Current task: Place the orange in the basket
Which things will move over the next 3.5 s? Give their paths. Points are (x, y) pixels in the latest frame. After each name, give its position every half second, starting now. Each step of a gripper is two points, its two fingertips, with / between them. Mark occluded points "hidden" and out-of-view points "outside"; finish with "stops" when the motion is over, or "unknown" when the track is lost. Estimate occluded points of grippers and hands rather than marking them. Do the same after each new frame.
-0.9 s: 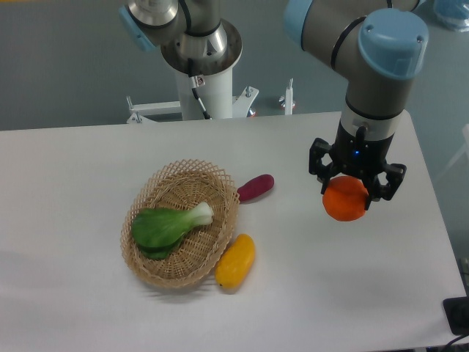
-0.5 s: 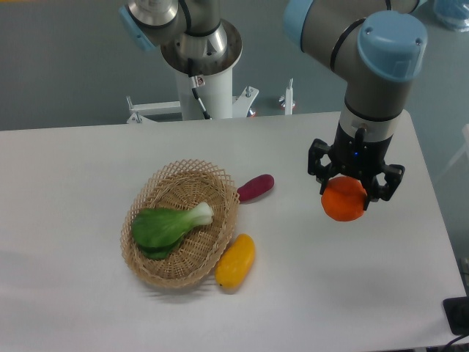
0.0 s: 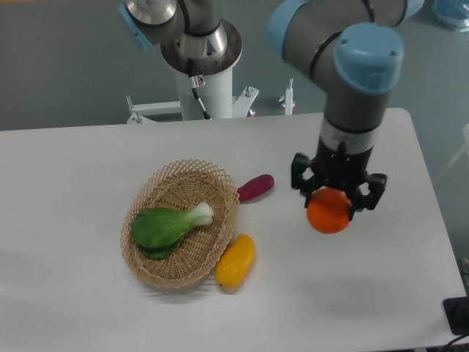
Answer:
orange: (329, 211) (249, 241) (201, 250) (164, 258) (162, 259) (167, 263) stops
gripper: (343, 217)/(309, 207) (264, 240)/(231, 239) (202, 250)/(171, 249) (175, 256)/(149, 254) (178, 257)/(144, 254) (183, 260)/(140, 256) (245, 248)/(200, 244) unknown

